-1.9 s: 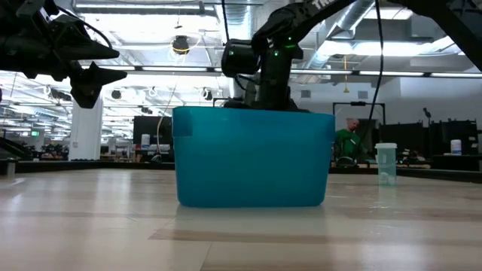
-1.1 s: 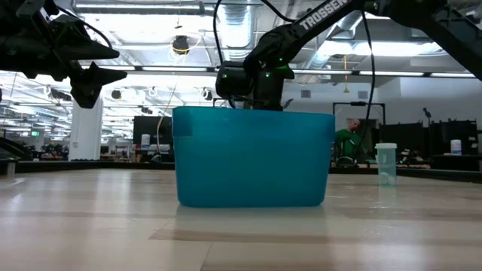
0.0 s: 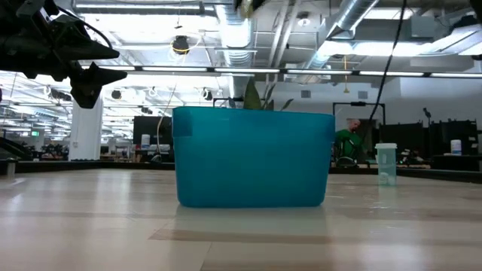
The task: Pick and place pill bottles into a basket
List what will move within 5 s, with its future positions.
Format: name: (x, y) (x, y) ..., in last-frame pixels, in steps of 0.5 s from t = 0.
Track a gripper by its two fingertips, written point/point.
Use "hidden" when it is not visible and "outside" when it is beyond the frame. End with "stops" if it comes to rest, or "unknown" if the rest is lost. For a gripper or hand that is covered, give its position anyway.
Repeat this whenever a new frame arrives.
amber pill bottle: (246, 6) hidden hidden hidden (171, 0) (174, 7) stops
robot's left gripper: (125, 74)/(118, 57) (129, 69)/(125, 51) (131, 70)/(130, 51) (131, 74)/(131, 55) (143, 40)/(139, 24) (173, 8)/outside (177, 1)/outside (179, 1)/outside outside outside (175, 6)/outside
robot's right gripper: (239, 14)/(247, 17) outside outside outside outside/(175, 1) (170, 6)/(179, 11) (166, 6)/(175, 10) (165, 5)/(174, 10) (165, 3)/(174, 8) outside/(188, 8) outside

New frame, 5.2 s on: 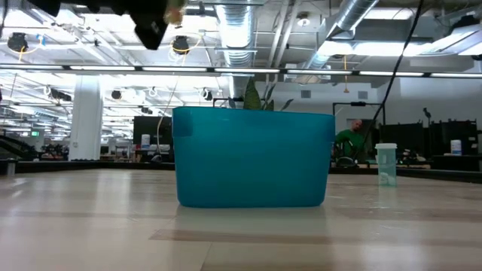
amber pill bottle: (175, 6) (227, 29) (250, 63) (251, 95) (251, 111) (251, 120) hidden hidden hidden hidden hidden
robot's left gripper: (188, 0)/outside (239, 12)/outside (266, 60)/(266, 49) (264, 91)/(266, 83) (261, 107)/(264, 101) (259, 113)/(263, 104) (255, 6)/outside outside (114, 20)/(101, 2) (94, 45)/(78, 29) (96, 52)/(81, 38)
robot's right gripper: outside outside outside outside outside outside outside outside outside/(293, 3) (265, 2)/(294, 12) (318, 31)/(344, 36)

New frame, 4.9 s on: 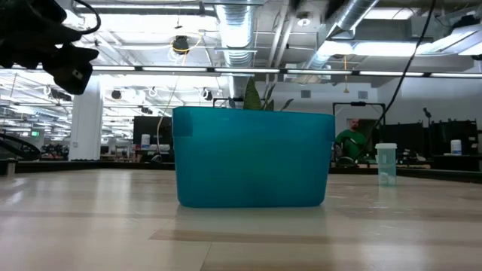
pale green pill bottle: (386, 164) (386, 164) (386, 164) (386, 164) (386, 164) (386, 164) (347, 121) (303, 100) (258, 79) (252, 96) hidden
robot's right gripper: (292, 16)/(319, 23) (398, 72)/(425, 78) (386, 109)/(404, 115) (384, 132)/(398, 139) (382, 165)/(390, 166) (388, 165)/(392, 166) (350, 121)/(353, 123) (285, 43)/(286, 50) (265, 72)/(266, 79) (255, 116)/(257, 120) (242, 118)/(246, 123)

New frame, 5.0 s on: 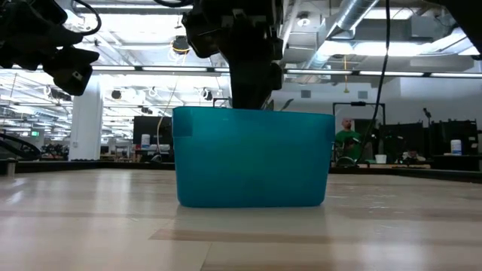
robot's right gripper: (242, 118)/(246, 123) (219, 85)/(227, 95) outside outside outside outside/(408, 3) outside/(404, 10) (396, 52)/(388, 60) (388, 64)/(382, 73) stops

